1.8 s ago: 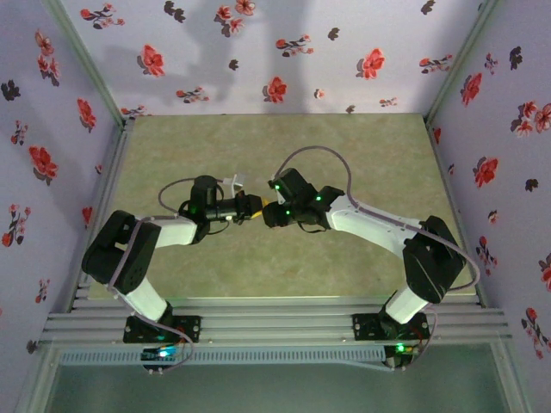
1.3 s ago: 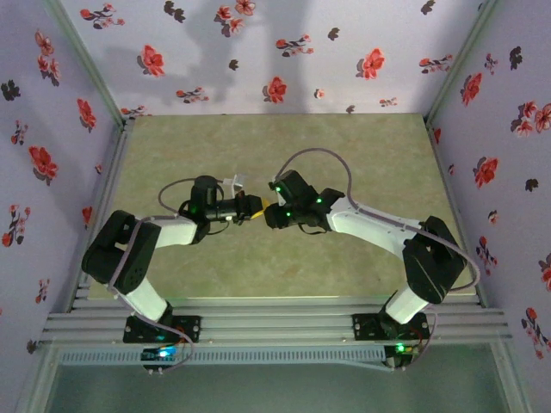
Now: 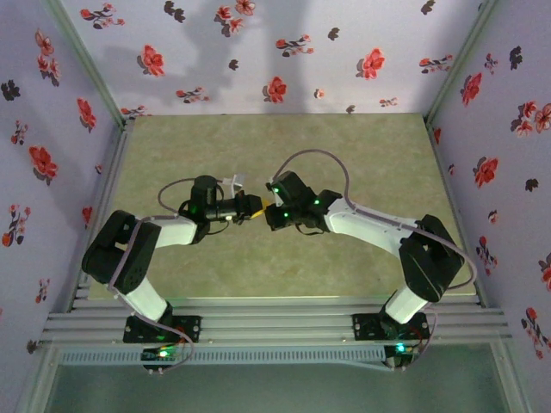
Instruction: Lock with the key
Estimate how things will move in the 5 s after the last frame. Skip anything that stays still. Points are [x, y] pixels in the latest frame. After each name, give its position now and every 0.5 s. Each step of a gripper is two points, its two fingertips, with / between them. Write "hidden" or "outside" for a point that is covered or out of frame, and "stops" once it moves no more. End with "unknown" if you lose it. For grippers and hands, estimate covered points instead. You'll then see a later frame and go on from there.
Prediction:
robot's left gripper: [269, 205]/[269, 205] [271, 204]/[271, 204] [272, 204]/[272, 202] [271, 201]/[272, 199] [273, 202]/[274, 199] [277, 207]/[278, 205] [277, 207]/[279, 205] [280, 210]/[281, 209] stops
robot's right gripper: [271, 216]/[272, 216] [274, 216]/[274, 215] [275, 222]/[276, 222] [277, 227]/[278, 227] [284, 221]/[284, 221] stops

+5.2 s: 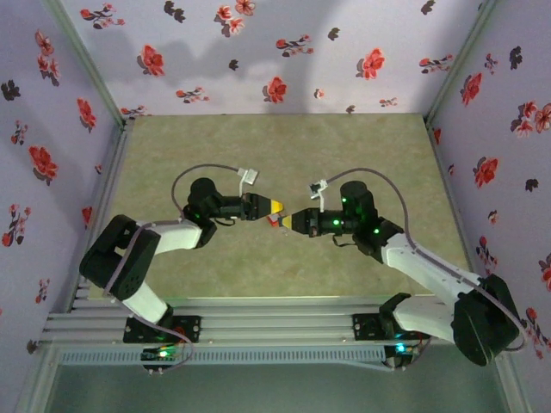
robot's left gripper: [283, 207]/[283, 207] [287, 211]/[287, 211] [289, 214]/[289, 214] [292, 218]/[292, 218] [291, 217]/[291, 218] [291, 217]/[291, 217] [290, 217]/[290, 217] [289, 217]/[289, 217] [286, 216]/[286, 216] [280, 216]/[280, 215] [270, 208]/[271, 208]

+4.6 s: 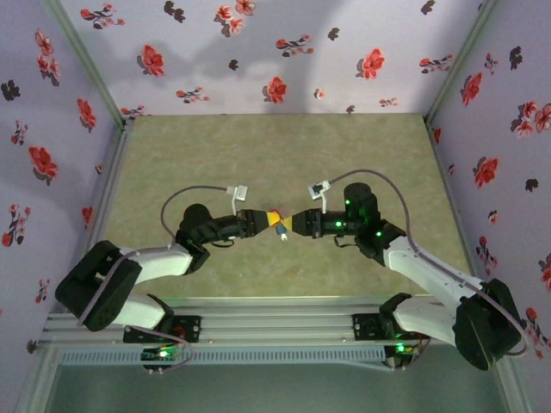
small blue padlock: [280, 227] [274, 220] [268, 212] stops
silver keys on ring: [284, 237] [280, 229] [276, 221] stops
robot's left gripper: [279, 217]/[279, 217] [268, 205]/[268, 205] [263, 202]/[263, 201] stops
robot's right gripper: [285, 222]/[287, 221] [286, 218]/[295, 216] [285, 215]/[294, 216] [278, 215]/[284, 216] [276, 218]/[280, 219] [274, 220]/[278, 221] stops

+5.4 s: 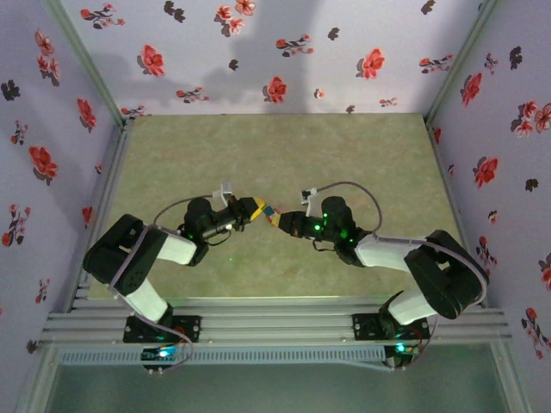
small blue padlock: [268, 210] [262, 205] [257, 200] [251, 218] [247, 231] [244, 231] [247, 227] stops
silver keys on ring: [275, 218] [274, 219] [275, 221] [279, 221] [283, 221] [283, 221] [283, 221] [283, 222] [282, 223] [282, 224] [278, 229]
robot's left gripper: [264, 202]/[264, 202] [258, 198]/[258, 198] [252, 194]/[252, 194] [246, 212]/[246, 211] [243, 224]/[243, 224] [240, 225]/[240, 225] [243, 220]/[243, 220] [242, 220]/[243, 219] [241, 220]/[244, 218] [237, 222]/[241, 219] [221, 208]/[233, 200]
robot's right gripper: [275, 220]/[275, 220] [274, 222]/[274, 222] [275, 224]/[275, 224] [282, 222]/[282, 222] [284, 222]/[284, 222] [285, 222]/[285, 222] [285, 222]/[285, 222] [284, 223]/[284, 223] [284, 223]/[284, 223] [284, 224]/[284, 224] [283, 229]/[283, 229]

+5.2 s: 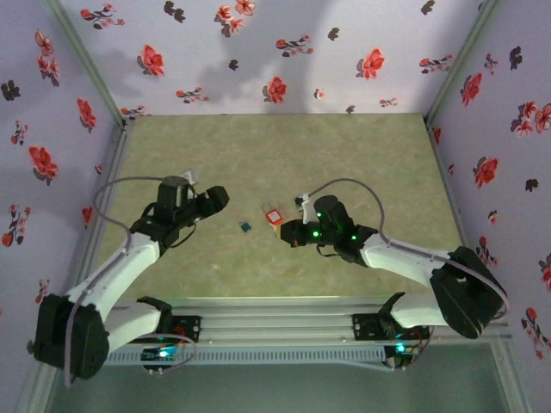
silver keys on ring: [275, 231] hidden hidden [256, 231] stops
robot's left gripper: [208, 202]/[225, 193] [182, 217]/[207, 206] [175, 219]/[201, 207] [175, 219]/[201, 207] [175, 220]/[201, 208] [174, 220]/[200, 208] [174, 220]/[200, 208] [173, 220]/[199, 208] [172, 222]/[198, 209] [163, 221]/[188, 204] [155, 199]/[182, 183]
robot's right gripper: [278, 231]/[278, 231] [260, 228]/[260, 228] [254, 226]/[254, 226] [258, 224]/[258, 224] [257, 224]/[257, 224] [257, 225]/[260, 225] [256, 225]/[262, 225] [245, 217]/[263, 212] [267, 213]/[294, 200] [306, 211]/[337, 199] [351, 193]/[385, 196]

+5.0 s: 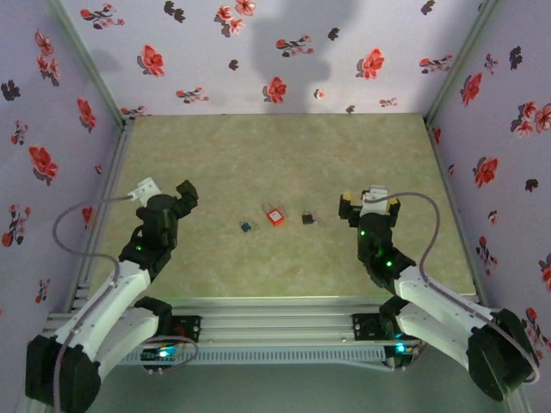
robot's left gripper: [155, 199]/[182, 183] [139, 195]/[169, 181] [134, 196]/[164, 185] [135, 194]/[164, 183] [136, 194]/[165, 184] [136, 193]/[166, 183] [140, 192]/[170, 185] [143, 193]/[173, 187] [144, 190]/[174, 184] [148, 191]/[177, 186] [151, 191]/[181, 188]
robot's right gripper: [352, 193]/[386, 196] [375, 193]/[406, 201] [366, 192]/[396, 195] [365, 190]/[395, 192] [365, 190]/[395, 192] [368, 186]/[398, 189] [368, 184]/[398, 187] [370, 185]/[400, 189] stops

